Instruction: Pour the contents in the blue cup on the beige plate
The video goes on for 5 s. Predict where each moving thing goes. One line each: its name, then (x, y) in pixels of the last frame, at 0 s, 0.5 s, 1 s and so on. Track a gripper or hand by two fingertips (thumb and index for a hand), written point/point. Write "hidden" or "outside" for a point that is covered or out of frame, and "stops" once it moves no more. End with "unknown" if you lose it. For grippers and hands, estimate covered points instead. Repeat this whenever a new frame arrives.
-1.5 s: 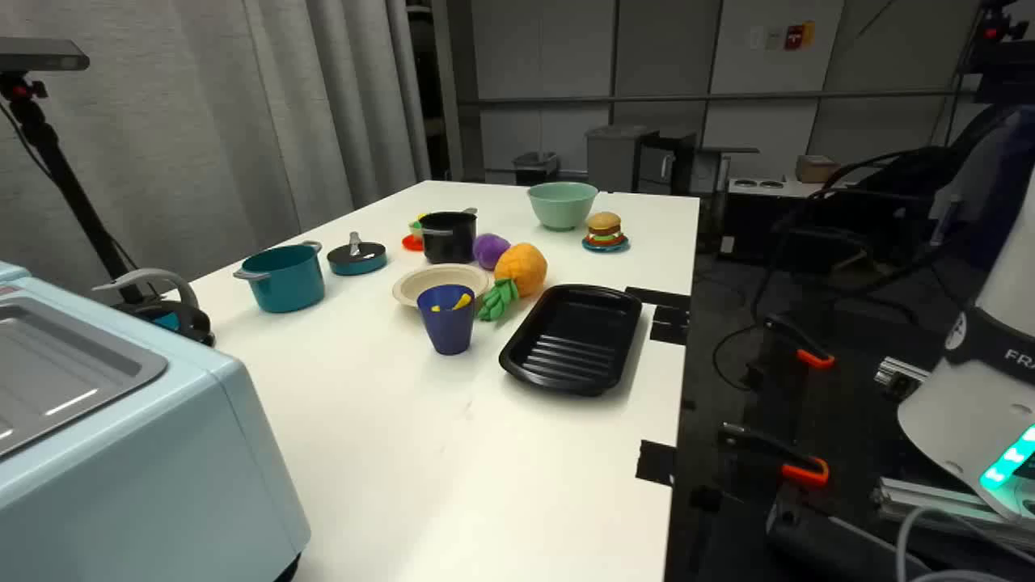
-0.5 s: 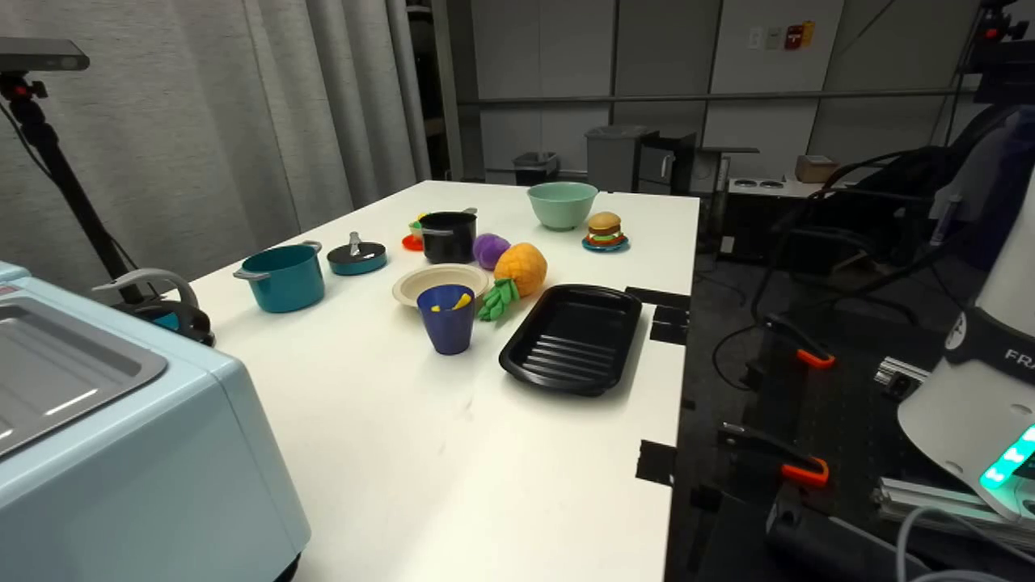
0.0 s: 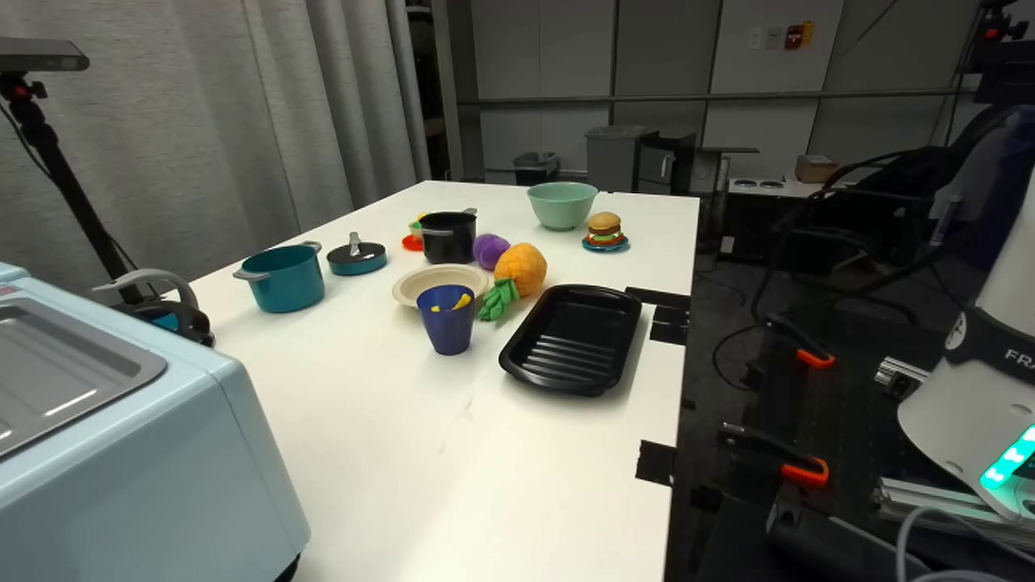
gripper: outside (698, 37)/(673, 54) (640, 85)/(609, 110) (650, 102)/(619, 130) (629, 129)/(585, 155) (523, 143)/(490, 164) (514, 144)/(481, 164) (515, 170)/(477, 195) (519, 226)/(475, 257) (518, 268)/(470, 302) (513, 282)/(465, 316)

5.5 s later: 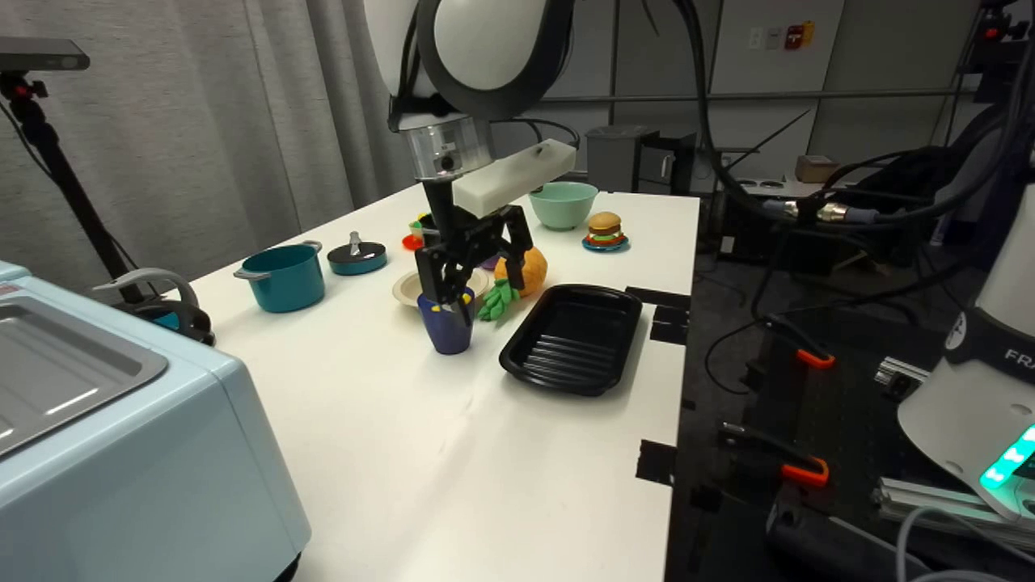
blue cup: (448, 318) (448, 318) (448, 318) (446, 318) (440, 318) (437, 313) (440, 307) (456, 297) stops
yellow toy fries: (451, 310) (451, 310) (451, 310) (451, 310) hidden hidden hidden (458, 289) hidden hidden hidden
gripper: (515, 287)/(466, 321) (500, 308)/(447, 340) (485, 313)/(433, 345) (476, 304)/(424, 336) (470, 315)/(433, 339) (469, 314)/(437, 334) (477, 288)/(426, 317) (482, 268)/(432, 293) (486, 274)/(436, 300) (485, 285)/(443, 306) (482, 287)/(442, 306)

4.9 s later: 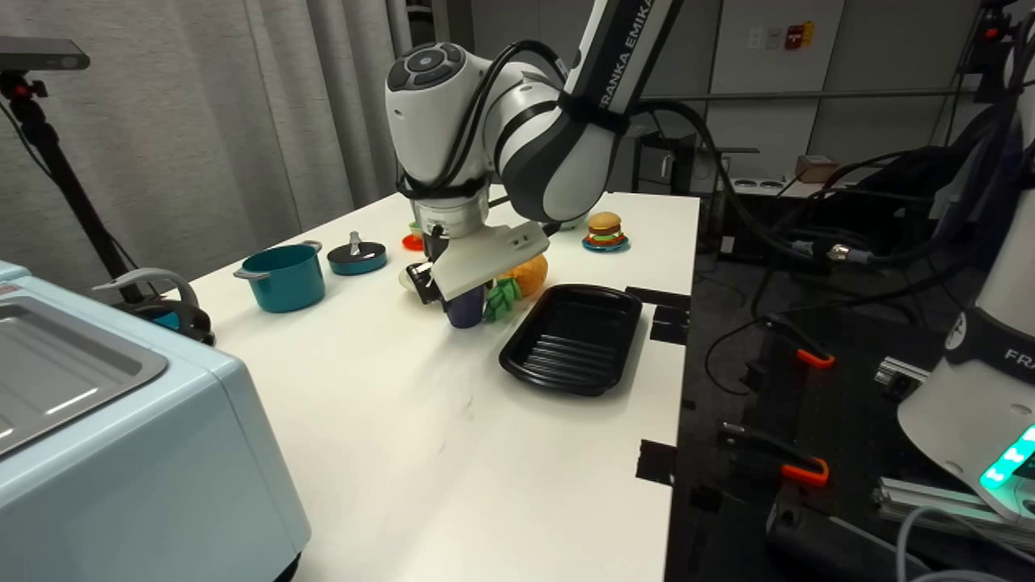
blue cup: (463, 294) (452, 288) (448, 250) (452, 213) (447, 207) (421, 235) (402, 255) (415, 254) (429, 244) (431, 241) (419, 244)
yellow toy fries: hidden (450, 275) (447, 237) hidden hidden hidden hidden hidden hidden (448, 285) (459, 280)
human hand: outside outside outside (998, 107)/(986, 115) (990, 114)/(978, 124) (990, 117)/(977, 130) (994, 117)/(978, 138) (991, 116)/(974, 139) (982, 125)/(965, 151) (972, 139)/(956, 165) (970, 146)/(953, 171)
gripper: (484, 286)/(444, 306) (475, 284)/(430, 297) (470, 248)/(424, 251) (476, 211)/(432, 205) (476, 206)/(434, 199) (448, 237)/(404, 231) (426, 258)/(379, 249) (440, 261)/(397, 251) (455, 245)/(416, 233) (456, 247)/(421, 234) (440, 252)/(407, 238)

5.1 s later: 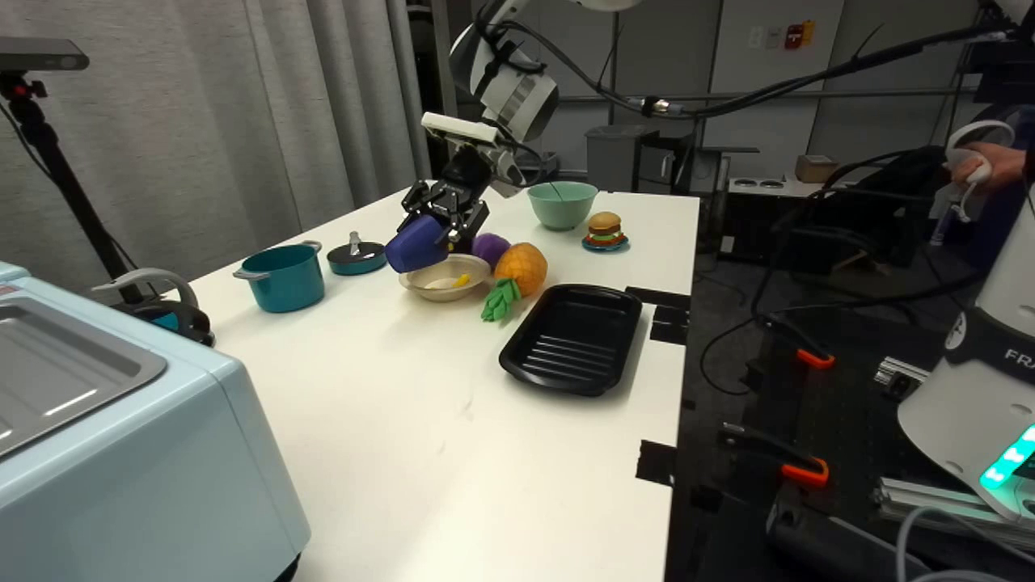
blue cup: (417, 244) (414, 235) (413, 227) (411, 220) (406, 208) (400, 195) (397, 186) (416, 199) (435, 211) (441, 218) (432, 218)
yellow toy fries: (461, 280) (452, 260) (451, 266) (451, 273) stops
gripper: (439, 252)/(406, 238) (434, 243)/(404, 229) (432, 235)/(404, 222) (429, 226)/(403, 213) (426, 222)/(401, 209) (425, 218)/(399, 205) (414, 187)/(383, 169) (439, 199)/(398, 180) (468, 220)/(426, 202) (460, 227)/(423, 210) (444, 226)/(410, 209)

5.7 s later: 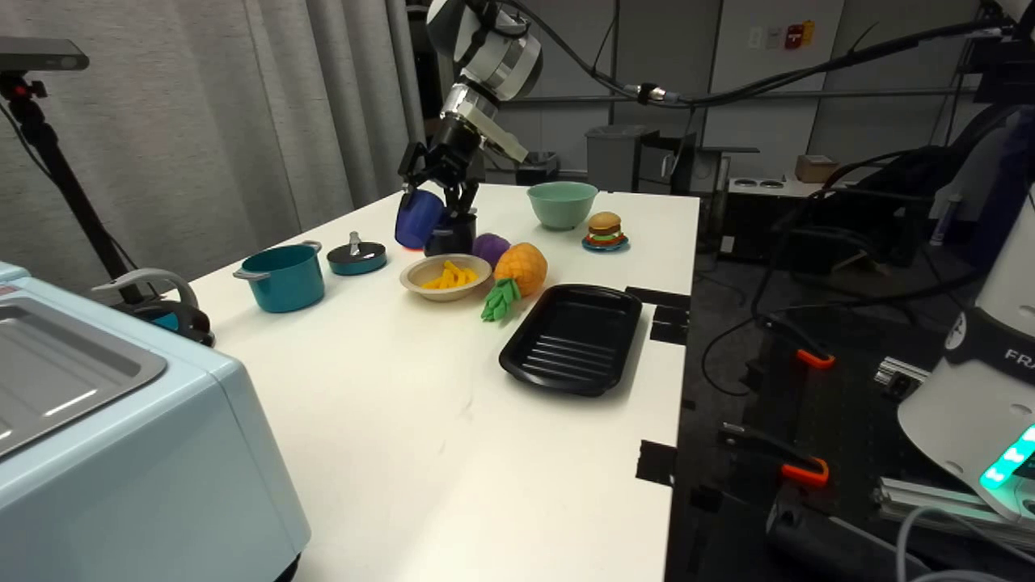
blue cup: (419, 218) (419, 219) (419, 220) (415, 220) (412, 221) (407, 220) (403, 217) (403, 217) (405, 221) (404, 217) (374, 196)
gripper: (440, 228)/(409, 211) (440, 228)/(409, 211) (440, 230)/(409, 213) (437, 229)/(411, 217) (429, 228)/(408, 217) (422, 224)/(405, 218) (417, 219)/(401, 217) (414, 216)/(401, 217) (418, 221)/(404, 223) (417, 216)/(404, 219) (401, 201)/(385, 207)

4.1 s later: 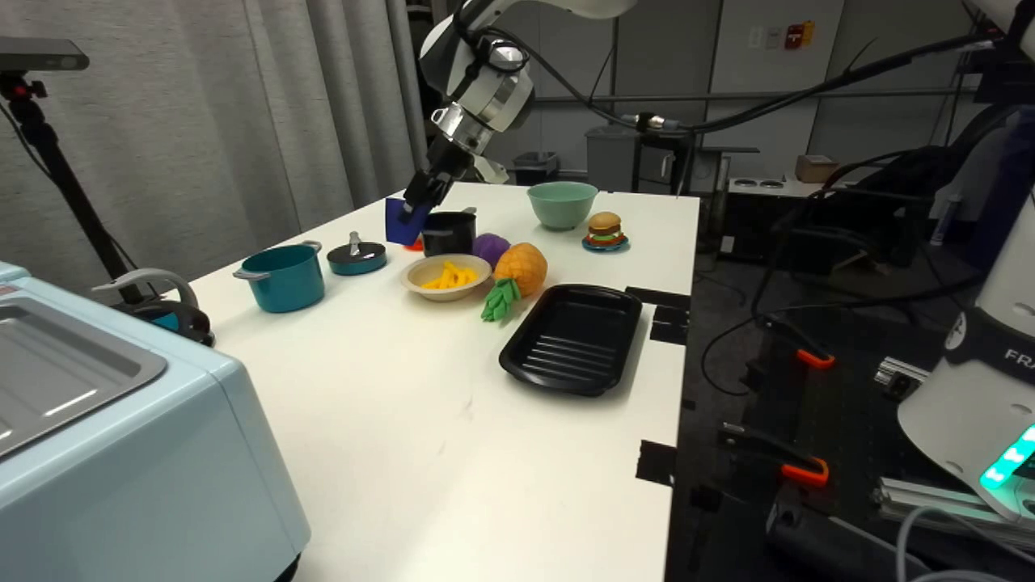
blue cup: (406, 222) (403, 215) (360, 187) (307, 160) (323, 196) (360, 238) (390, 285) (410, 299) (420, 305) (429, 308) (437, 306)
gripper: (418, 221)/(405, 223) (416, 213)/(402, 217) (379, 188)/(361, 193) (316, 147)/(286, 150) (346, 191)/(315, 199) (381, 227)/(355, 241) (408, 268)/(389, 290) (427, 282)/(412, 309) (437, 288)/(424, 318) (442, 287)/(430, 318) (448, 281)/(433, 317)

